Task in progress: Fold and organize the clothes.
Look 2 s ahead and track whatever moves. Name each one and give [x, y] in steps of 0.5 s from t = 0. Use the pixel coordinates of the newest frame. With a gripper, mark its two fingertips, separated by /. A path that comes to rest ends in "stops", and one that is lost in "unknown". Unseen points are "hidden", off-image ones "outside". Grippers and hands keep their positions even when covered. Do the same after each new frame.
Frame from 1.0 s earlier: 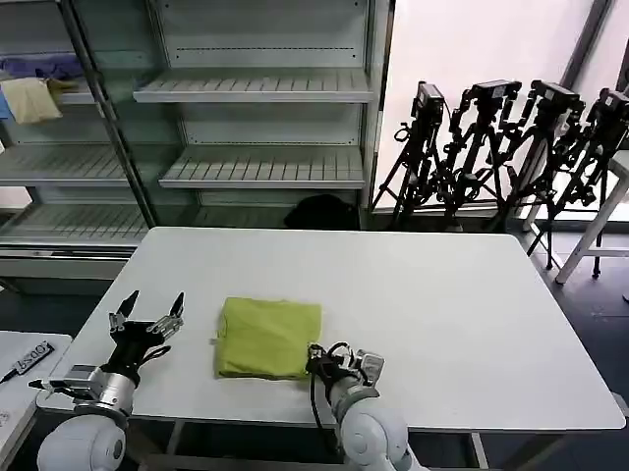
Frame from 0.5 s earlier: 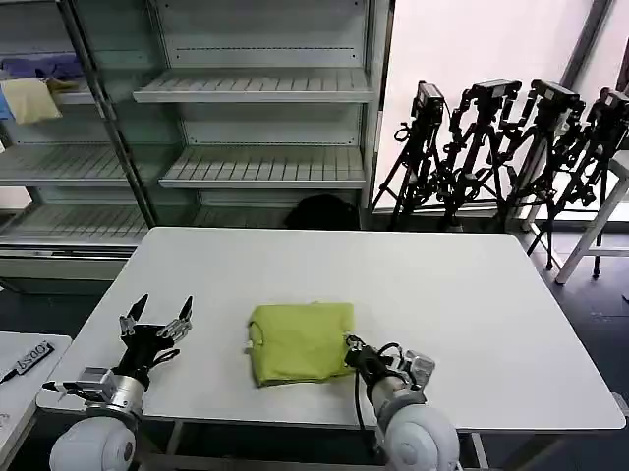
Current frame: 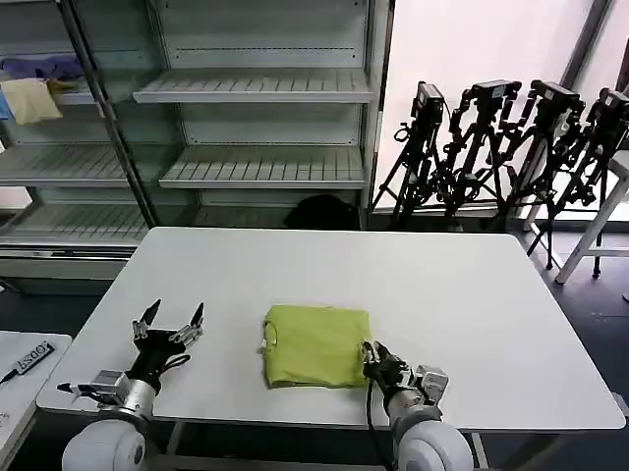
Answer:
robot's left gripper: [163, 298]/[200, 300] [176, 302]/[212, 304] [196, 314]/[231, 316] [220, 334]/[254, 337] [180, 303]/[216, 304]
robot's right gripper: [352, 333]/[384, 339] [362, 340]/[396, 342] [376, 340]/[411, 338] [383, 331]/[419, 327] [434, 327]/[472, 322]

